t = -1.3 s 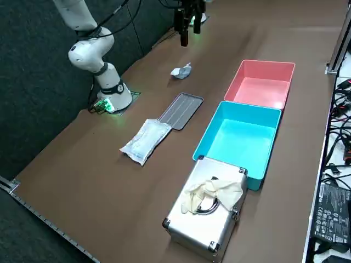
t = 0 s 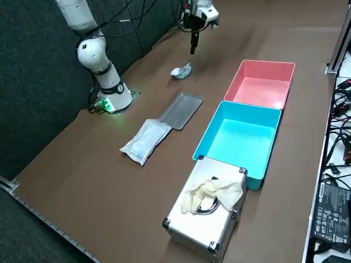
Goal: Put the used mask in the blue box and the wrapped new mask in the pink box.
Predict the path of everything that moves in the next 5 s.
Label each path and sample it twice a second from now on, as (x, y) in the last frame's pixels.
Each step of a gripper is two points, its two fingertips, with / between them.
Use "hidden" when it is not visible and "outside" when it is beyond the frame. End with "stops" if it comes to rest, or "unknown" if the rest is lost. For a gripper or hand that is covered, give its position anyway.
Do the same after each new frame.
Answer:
crumpled light blue mask: (182, 72) (182, 72) (182, 72) (184, 71) (192, 68) (200, 65) (212, 66) (230, 84) (242, 113) (243, 136) (240, 141)
black two-finger gripper: (192, 54)/(196, 46) (188, 62)/(191, 55) (185, 69)/(187, 65) (184, 73)/(186, 69) (190, 68)/(192, 65) (196, 64)/(198, 61) (204, 66)/(206, 63) (220, 84)/(222, 82) (230, 113)/(233, 110) (228, 128)/(234, 123) (223, 113)/(233, 104)

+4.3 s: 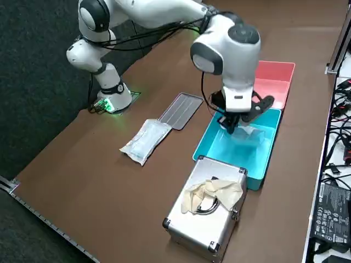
crumpled light blue mask: (244, 135) (241, 139) (238, 144) stops
black two-finger gripper: (230, 133)/(234, 129) (224, 118)/(233, 110) (219, 104)/(233, 91) (208, 92)/(221, 81) (194, 82)/(204, 76) (181, 83)/(188, 79) (168, 95)/(175, 92) (158, 106)/(163, 103) (157, 111)/(163, 109) (156, 116)/(162, 115) (154, 121)/(159, 120)

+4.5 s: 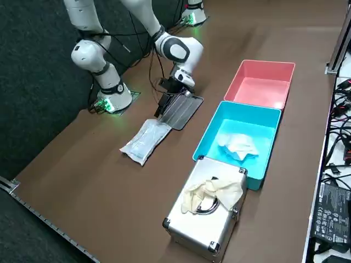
plastic-wrapped mask: (146, 141) (145, 142) (143, 144) (141, 148) (140, 147) (143, 142) (151, 120) (160, 95) (170, 70) (204, 56) (233, 56)
gray ribbed tray: (181, 111) (180, 112) (178, 113) (175, 116) stops
black two-finger gripper: (156, 116)/(162, 115) (154, 121)/(159, 120) (151, 127)/(156, 125) (150, 129)/(153, 128) (151, 126)/(152, 125) (152, 118)/(153, 117) (156, 94)/(158, 93) (160, 67)/(163, 66) (165, 40)/(168, 38) (198, 27)/(201, 25) (226, 29)/(229, 27)

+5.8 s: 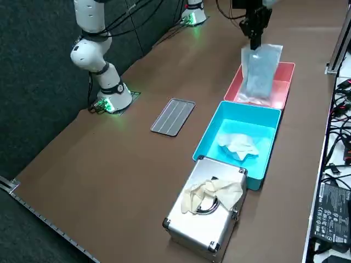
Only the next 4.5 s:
plastic-wrapped mask: (259, 74) (256, 82) (257, 86) (258, 91) (259, 95) stops
black two-finger gripper: (253, 50)/(257, 48) (250, 63)/(253, 61) (247, 70)/(254, 66) (245, 63)/(256, 57) (242, 50)/(255, 42) (231, 44)/(243, 35) (219, 40)/(230, 30) (206, 38)/(216, 26) (193, 35)/(203, 23) (182, 33)/(194, 21)

